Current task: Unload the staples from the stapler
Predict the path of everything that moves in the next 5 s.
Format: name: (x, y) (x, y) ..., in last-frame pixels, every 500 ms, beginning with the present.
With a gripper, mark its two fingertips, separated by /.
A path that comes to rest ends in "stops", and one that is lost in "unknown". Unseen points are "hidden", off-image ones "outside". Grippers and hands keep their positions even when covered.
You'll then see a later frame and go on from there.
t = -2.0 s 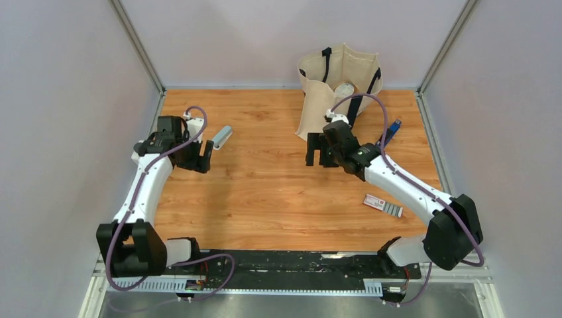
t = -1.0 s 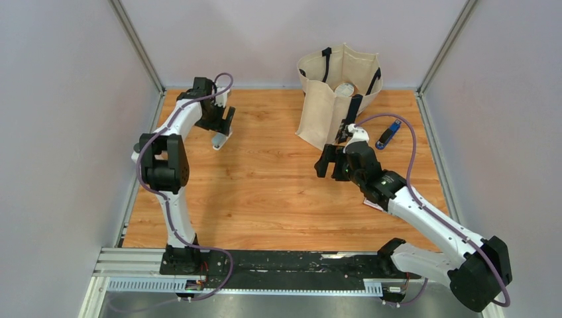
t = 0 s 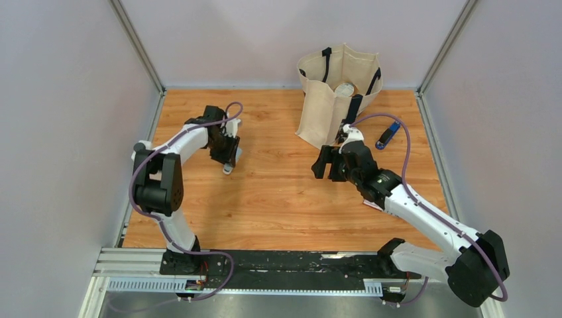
light blue and white stapler: (232, 161) (246, 188) (252, 191) (252, 191) (252, 191) (252, 191) (254, 190) (250, 171) stops
robot's left gripper: (229, 164)/(235, 165) (242, 192)/(248, 192) (246, 190)/(262, 192) (219, 155)/(237, 158) (197, 169)/(216, 169) (192, 174)/(212, 175) (198, 178)/(218, 182) (218, 178)/(233, 187) (233, 182)/(242, 190) (240, 187)/(242, 190) (234, 181)/(234, 181)
robot's right gripper: (313, 168)/(334, 168) (305, 178)/(326, 177) (281, 184)/(302, 181) (249, 185)/(271, 180) (241, 194)/(260, 188) (246, 196)/(260, 192) (251, 194)/(257, 192) (248, 175)/(255, 176) (241, 178)/(248, 180) (245, 180)/(251, 181) (249, 183)/(254, 184)

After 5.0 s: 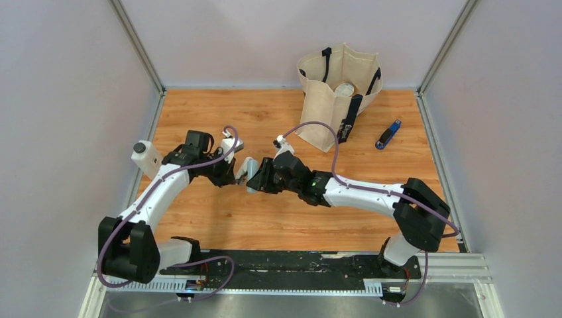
light blue and white stapler: (248, 173) (250, 180) (254, 186) (255, 180) (262, 175) (264, 174) (261, 176) (249, 185) (241, 191) stops
robot's left gripper: (235, 181)/(235, 181) (230, 181)/(230, 181) (231, 180)/(231, 180) (238, 179)/(238, 179) (236, 184)/(238, 191) (223, 174)/(228, 180) (222, 177)/(227, 183) stops
robot's right gripper: (248, 183)/(254, 184) (252, 193)/(258, 192) (256, 203)/(262, 200) (255, 192)/(261, 189) (272, 175)/(272, 175) (266, 180)/(279, 176) (263, 166)/(280, 166) (240, 182)/(254, 182) (283, 137)/(305, 143) (371, 134)/(390, 149) (381, 128)/(399, 141)

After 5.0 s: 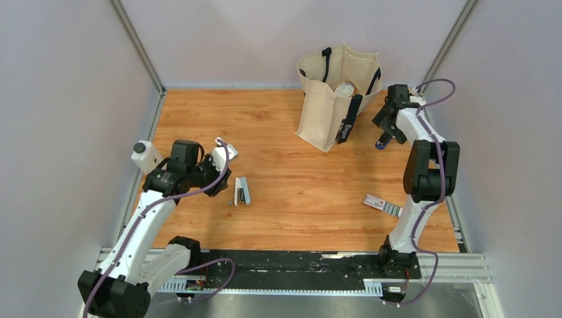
dark blue and black stapler: (388, 134) (386, 137) (375, 149) (321, 174) (285, 173) (277, 178) (276, 180) (276, 178) (275, 166) (275, 164) (271, 160)
robot's left gripper: (222, 179)/(227, 186) (222, 180)/(227, 187) (225, 183)/(229, 189) (224, 185)/(228, 190) (220, 184)/(225, 190) (220, 185)/(225, 192) (220, 186)/(225, 193) (219, 180)/(231, 196) (247, 174)/(255, 188) (260, 178)/(265, 186) (263, 181)/(267, 187)
robot's right gripper: (381, 127)/(399, 141) (382, 138)/(389, 142) (370, 152)/(376, 155) (316, 177)/(323, 179) (282, 178)/(289, 178) (270, 184)/(285, 183) (271, 179)/(281, 177) (274, 179)/(281, 178) (276, 169)/(283, 170) (276, 167)/(282, 170) (272, 163)/(278, 166)

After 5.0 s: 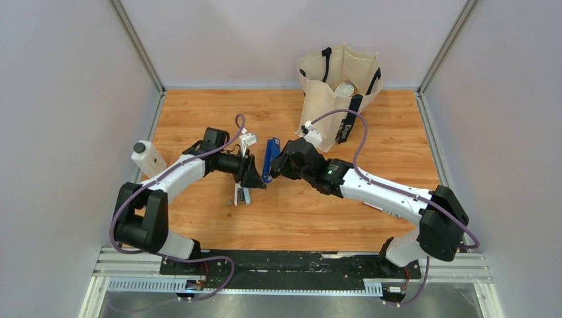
dark blue and black stapler: (271, 160) (270, 160) (272, 159) (278, 163) (283, 167) (290, 179) (293, 198) (283, 185) (281, 173) (280, 169) (278, 164)
robot's left gripper: (263, 181)/(267, 187) (265, 178)/(267, 182) (264, 181)/(265, 183) (259, 176)/(260, 178) (261, 170)/(262, 172) (264, 163)/(264, 165) (263, 163)/(265, 167) (259, 160)/(267, 166) (270, 177)/(276, 181) (274, 183)/(279, 187) (276, 185)/(278, 188)
robot's right gripper: (272, 163)/(278, 166) (270, 164)/(277, 166) (270, 169)/(276, 171) (276, 176)/(282, 177) (286, 188)/(292, 188) (295, 201)/(301, 199) (297, 208)/(304, 206) (287, 185)/(294, 184) (282, 172)/(289, 172) (282, 169)/(289, 170) (279, 167)/(286, 168)

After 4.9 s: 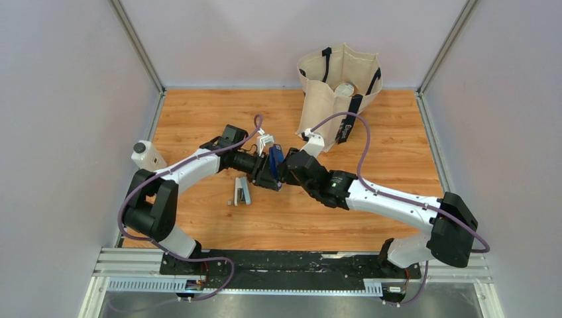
dark blue and black stapler: (278, 165) (280, 160) (280, 161) (281, 168) (286, 175) (292, 181) (293, 176) (296, 169) (300, 194) (299, 215) (298, 219)
robot's left gripper: (276, 186)/(279, 189) (273, 183)/(274, 184) (264, 177)/(265, 178) (258, 171)/(258, 172) (258, 169)/(258, 171) (263, 163)/(263, 165) (263, 163)/(263, 164) (273, 171)/(274, 178) (253, 162)/(257, 169) (248, 165)/(252, 172) (246, 168)/(251, 175)
robot's right gripper: (279, 167)/(286, 168) (279, 171)/(286, 172) (282, 178)/(288, 179) (281, 188)/(287, 187) (285, 199)/(291, 198) (295, 208)/(301, 206) (298, 211)/(305, 209) (298, 164)/(305, 164) (296, 162)/(296, 162) (282, 160)/(298, 156) (304, 209)/(312, 206)

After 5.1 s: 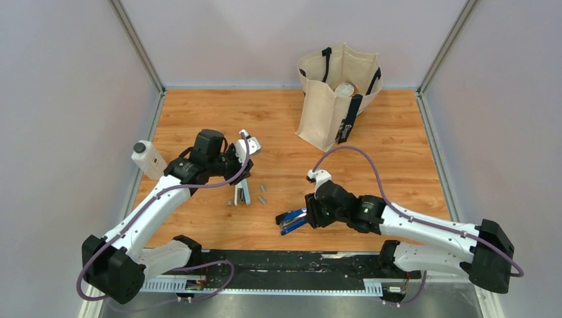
dark blue and black stapler: (298, 219) (293, 217) (279, 189) (277, 189) (276, 190) (279, 180) (280, 167) stops
robot's right gripper: (306, 219)/(313, 216) (298, 225)/(302, 223) (288, 193)/(292, 192) (283, 191)/(304, 190) (273, 198)/(286, 197) (288, 190)/(289, 190) (281, 169)/(283, 169) (304, 163)/(327, 165) (359, 181)/(383, 194) (365, 192)/(388, 206) (364, 194)/(385, 208)

